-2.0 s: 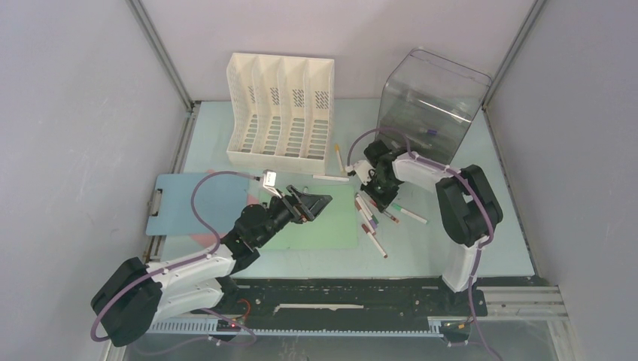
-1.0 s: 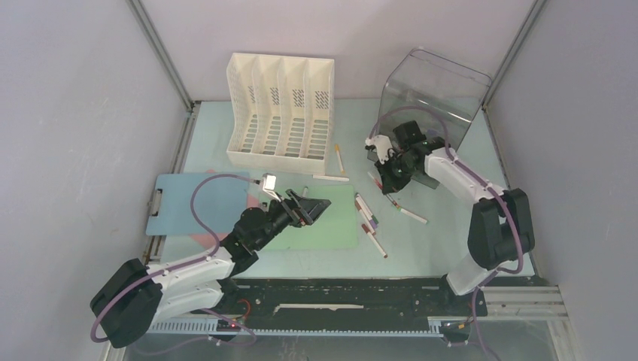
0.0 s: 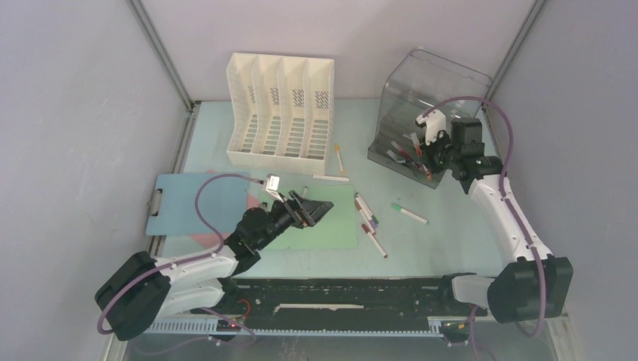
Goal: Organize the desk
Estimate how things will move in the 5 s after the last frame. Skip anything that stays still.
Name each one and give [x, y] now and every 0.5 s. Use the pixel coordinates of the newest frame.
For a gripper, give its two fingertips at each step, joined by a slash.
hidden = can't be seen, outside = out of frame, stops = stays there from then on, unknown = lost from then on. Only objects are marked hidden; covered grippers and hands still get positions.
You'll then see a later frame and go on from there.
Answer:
robot's left gripper: [318, 203]/[331, 202] [319, 203]/[331, 202] [319, 202]/[332, 202] [319, 204]/[331, 203] [317, 205]/[331, 206] [309, 204]/[327, 207] [293, 206]/[315, 208] [284, 206]/[308, 209] [278, 205]/[304, 207] [275, 204]/[301, 206] [272, 207]/[297, 209]
robot's right gripper: [423, 158]/[423, 158] [429, 159]/[429, 159] [428, 156]/[428, 156] [422, 157]/[431, 150] [411, 169]/[423, 156] [403, 179]/[413, 165] [403, 179]/[413, 165] [403, 179]/[414, 165] [403, 181]/[412, 167] [396, 188]/[404, 176] [396, 187]/[400, 182]

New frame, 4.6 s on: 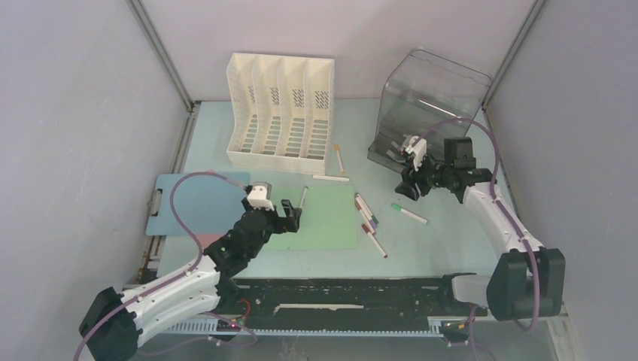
robot's left gripper: [273, 206]/[299, 208] [272, 207]/[297, 208] [272, 207]/[297, 208] [272, 208]/[298, 209] [272, 208]/[298, 210] [272, 209]/[298, 211] [272, 210]/[298, 211] [272, 209]/[298, 210] [273, 209]/[299, 211] [304, 187]/[326, 192] [359, 167]/[378, 172]
robot's right gripper: [395, 190]/[403, 178] [398, 184]/[399, 182] [398, 181]/[398, 181] [406, 172]/[406, 172] [411, 161]/[423, 154] [400, 169]/[404, 166] [411, 172]/[411, 172] [423, 157]/[424, 157] [421, 159]/[423, 158] [412, 167]/[419, 159] [417, 170]/[424, 161]

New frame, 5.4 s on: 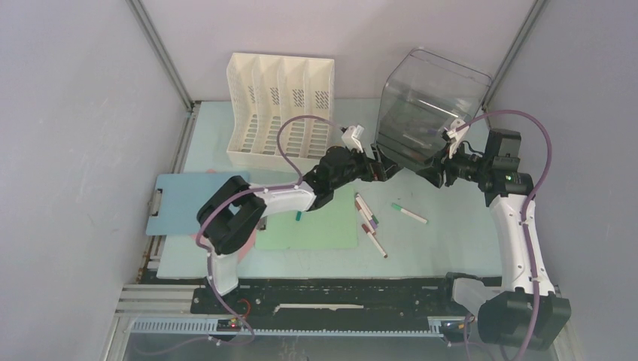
smoky transparent drawer: [419, 139] [419, 139] [419, 139] [419, 139] [417, 142] [411, 152] [406, 161] [402, 167] stops
robot's left gripper: [383, 164]/[402, 166] [391, 161]/[409, 157] [393, 164]/[408, 156] [397, 160]/[407, 152] [399, 159]/[403, 155] [402, 156]/[404, 154] [396, 162]/[396, 162] [374, 183]/[385, 175] [344, 150]/[368, 156] [323, 129]/[349, 140] [325, 141]/[348, 155]
robot's right gripper: [417, 170]/[424, 161] [418, 170]/[426, 161] [419, 170]/[426, 161] [419, 170]/[426, 161] [419, 170]/[426, 161] [419, 170]/[426, 161] [419, 170]/[426, 162] [419, 172]/[427, 163] [420, 181]/[433, 162] [402, 216]/[407, 191] [408, 224]/[413, 205]

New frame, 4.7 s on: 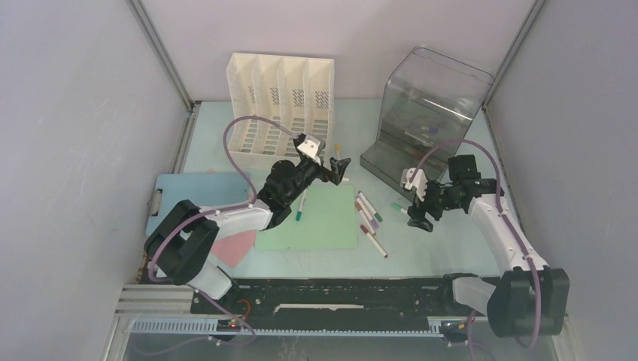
robot's left gripper: [325, 143]/[349, 157] [327, 143]/[350, 157] [328, 142]/[351, 156] [328, 142]/[351, 156] [328, 141]/[350, 156] [328, 141]/[350, 156] [327, 141]/[350, 156] [327, 142]/[350, 155] [315, 169]/[338, 176] [290, 192]/[315, 196] [293, 200]/[309, 203]
robot's right gripper: [408, 223]/[414, 200] [406, 219]/[411, 204] [405, 219]/[410, 208] [401, 212]/[401, 212] [396, 214]/[396, 214] [395, 189]/[395, 189] [400, 159]/[400, 159] [383, 185]/[398, 163] [393, 201]/[403, 174] [398, 219]/[407, 193] [405, 216]/[416, 191]

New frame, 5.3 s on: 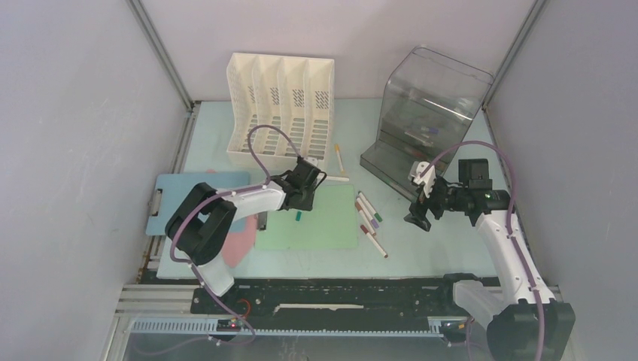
white marker with teal cap: [302, 203] [305, 204] [313, 207] [346, 186] [384, 162] [395, 157] [398, 165] [401, 173] stops
robot's left gripper: [300, 203]/[308, 205] [306, 205]/[307, 205] [312, 212]/[312, 212] [346, 187]/[347, 188] [386, 162]/[387, 162] [396, 155]/[397, 155] [398, 157]/[403, 151] [386, 146]/[396, 142] [301, 135]/[330, 141] [260, 143]/[292, 152] [250, 148]/[282, 158]
robot's right gripper: [405, 217]/[415, 192] [406, 219]/[417, 194] [405, 220]/[415, 195] [405, 220]/[415, 195] [406, 221]/[416, 196] [407, 220]/[417, 195] [408, 220]/[418, 195] [407, 221]/[417, 196] [386, 237]/[390, 211] [380, 256]/[379, 230] [383, 253]/[382, 233]

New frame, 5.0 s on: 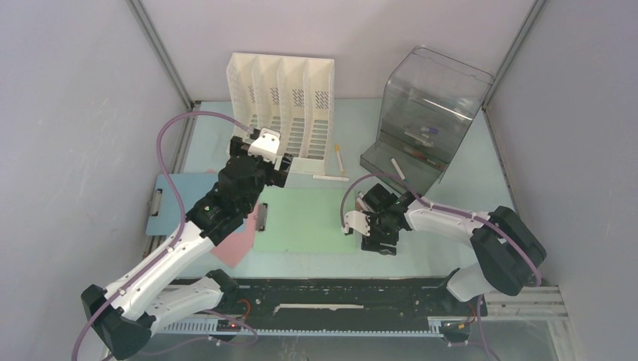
white marker with dark red cap: [374, 240] hidden [376, 238] [380, 235] [383, 224] hidden hidden hidden hidden hidden hidden
robot's right gripper: [383, 253]/[382, 233] [383, 243]/[383, 238] [385, 239]/[385, 238] [388, 241]/[388, 239] [395, 215]/[396, 213] [415, 186]/[416, 185] [426, 171]/[427, 170] [414, 175]/[425, 167] [382, 210]/[387, 200] [377, 233]/[379, 225] [381, 222]/[384, 215]

